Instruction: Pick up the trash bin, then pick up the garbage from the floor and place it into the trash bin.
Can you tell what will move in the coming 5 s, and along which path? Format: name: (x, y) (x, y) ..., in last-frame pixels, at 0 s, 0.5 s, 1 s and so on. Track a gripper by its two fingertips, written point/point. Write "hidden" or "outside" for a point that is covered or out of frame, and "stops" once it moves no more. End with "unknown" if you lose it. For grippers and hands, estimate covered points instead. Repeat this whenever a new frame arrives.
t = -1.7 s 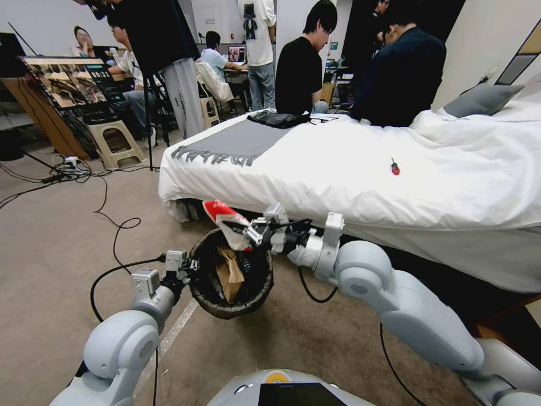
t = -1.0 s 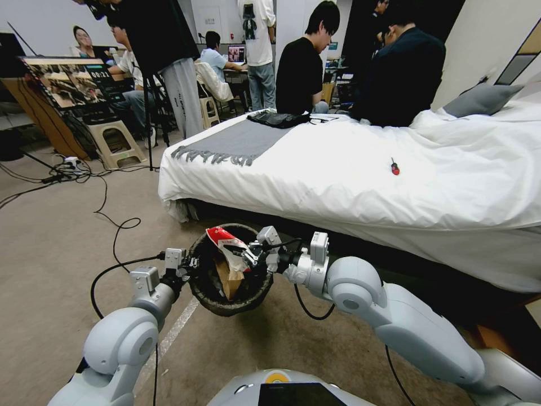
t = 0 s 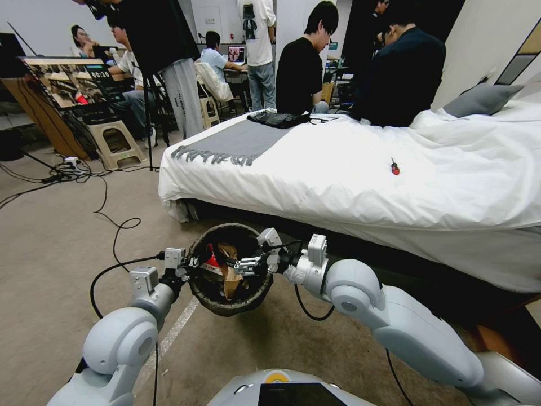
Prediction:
black-lined trash bin: (231, 270) (230, 270) (227, 271) (226, 274) (224, 276) stops
red and white carton: (211, 264) (209, 265) (205, 266) (205, 269) (204, 271) stops
robot's left gripper: (200, 251)/(200, 251) (199, 251)/(199, 251) (195, 253)/(195, 253) (194, 255)/(194, 255) (193, 257)/(193, 257) stops
robot's right gripper: (244, 235)/(221, 256) (271, 222)/(244, 241) (331, 195)/(300, 205) (373, 232)/(340, 238) (382, 253)/(347, 255) (381, 253)/(347, 254) (377, 253)/(344, 255) (375, 255)/(342, 256) stops

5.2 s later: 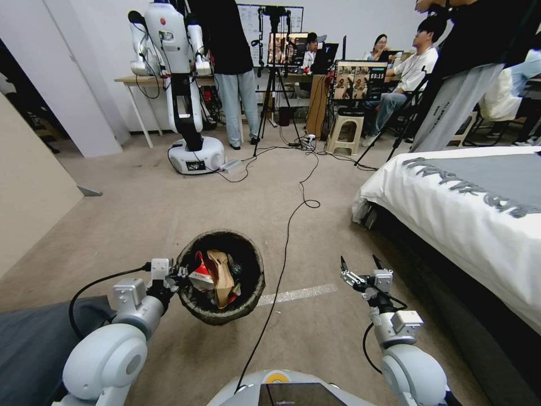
black-lined trash bin: (220, 277) (206, 292) (196, 308) (195, 311) (197, 311) (200, 311) (199, 314) (199, 314) (199, 313) (199, 314) (196, 306)
red and white carton: (200, 274) (187, 292) (177, 309) (177, 312) (180, 312) (183, 312) (183, 316) (184, 315) (185, 314) (187, 311) (187, 305)
robot's left gripper: (188, 261)/(189, 261) (170, 280)/(171, 279) (157, 301)/(157, 300) (164, 303)/(165, 302) (167, 301)/(167, 301) (168, 301)/(169, 301) (169, 308)/(170, 308) (169, 309)/(170, 309) (171, 311)/(171, 310) (168, 312)/(174, 309) (161, 314)/(184, 305)

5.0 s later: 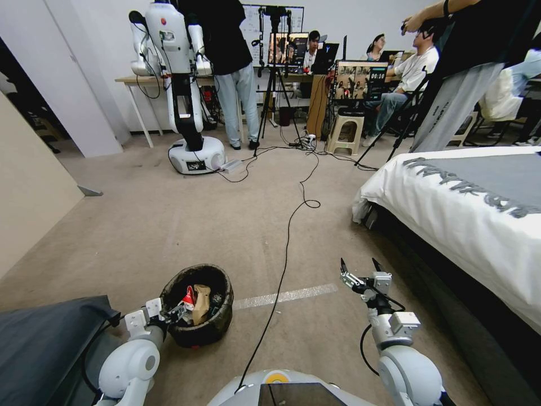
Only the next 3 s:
robot's left gripper: (161, 314)/(184, 305) (155, 311)/(185, 299) (156, 289)/(187, 281) (144, 274)/(181, 272) (140, 287)/(179, 283) stops
robot's right gripper: (372, 260)/(340, 260) (371, 260)/(339, 260) (372, 258)/(340, 257) (373, 264)/(340, 263) (373, 274)/(338, 273) stops

